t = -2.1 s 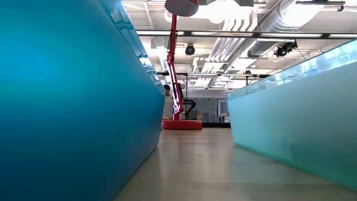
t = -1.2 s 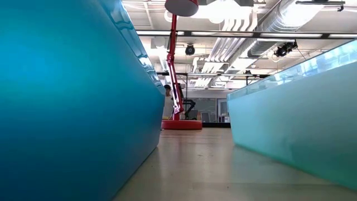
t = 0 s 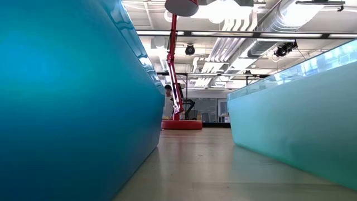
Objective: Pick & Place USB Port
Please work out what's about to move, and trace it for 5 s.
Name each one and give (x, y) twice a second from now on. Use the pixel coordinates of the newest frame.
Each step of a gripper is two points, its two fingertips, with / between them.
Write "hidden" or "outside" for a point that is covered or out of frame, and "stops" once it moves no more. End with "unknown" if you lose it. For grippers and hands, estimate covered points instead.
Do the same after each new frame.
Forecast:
robot's left gripper: outside outside outside outside outside outside outside outside outside outside (98, 7)/(95, 3)

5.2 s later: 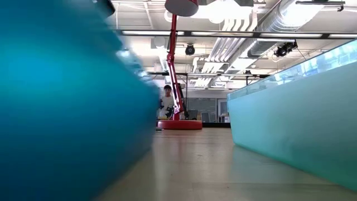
robot's left gripper: (81, 20)/(73, 14) (104, 43)/(69, 11) outside (121, 18)/(112, 22) (74, 70)/(64, 72) (67, 99)/(58, 101) (60, 111)/(52, 117) (47, 124)/(45, 125) (72, 107)/(72, 108) (115, 31)/(115, 31) outside
robot's right gripper: outside outside outside outside outside (270, 5)/(255, 9) outside outside outside outside outside

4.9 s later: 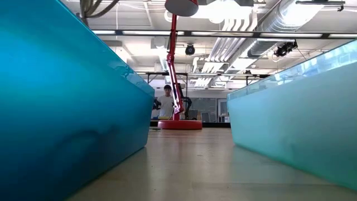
gray coiled USB cable: (94, 6) (102, 8) (106, 4) (146, 3) (179, 3) (186, 4) (193, 5) (196, 8) (198, 11) (201, 13) (228, 10)

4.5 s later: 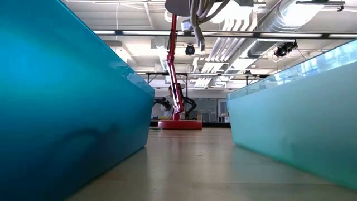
gray coiled USB cable: (201, 13) (228, 10) (254, 7) (278, 4) (296, 3) (308, 8) (311, 23) (313, 38) (315, 47) hidden hidden
robot's right gripper: outside outside outside outside outside outside outside outside outside/(348, 79) outside outside

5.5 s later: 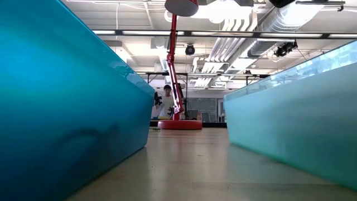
robot's left gripper: outside (125, 29)/(118, 35) (114, 54)/(107, 55) (112, 83)/(105, 83) (109, 92)/(104, 93) (106, 104)/(101, 105) (110, 107)/(106, 109) (106, 118)/(100, 120) (100, 119)/(99, 120) (95, 102)/(95, 103) (112, 42)/(111, 42)
robot's right gripper: outside (303, 8)/(276, 20) (303, 10)/(275, 20) (298, 13)/(272, 20) (290, 16)/(267, 21) (283, 21)/(262, 26) (281, 22)/(260, 29) (279, 23)/(259, 29) (279, 22)/(259, 28) (281, 25)/(261, 31) (289, 37)/(270, 43)

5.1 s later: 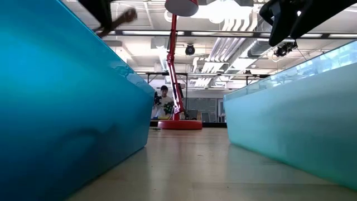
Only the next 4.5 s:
reddish coiled cable: (114, 25) (64, 2) hidden (70, 11) hidden hidden hidden hidden hidden hidden
robot's left gripper: (116, 26)/(115, 26) outside outside (38, 66)/(19, 61) (71, 74)/(28, 62) (129, 22)/(117, 23) outside outside outside outside/(142, 0)
robot's right gripper: (290, 38)/(271, 44) (289, 36)/(270, 43) (284, 29)/(265, 37) (284, 29)/(266, 37) (282, 30)/(265, 37) (258, 30)/(254, 30) (275, 62)/(272, 64) (317, 99)/(307, 102) (309, 108)/(299, 111) (292, 103)/(280, 107)

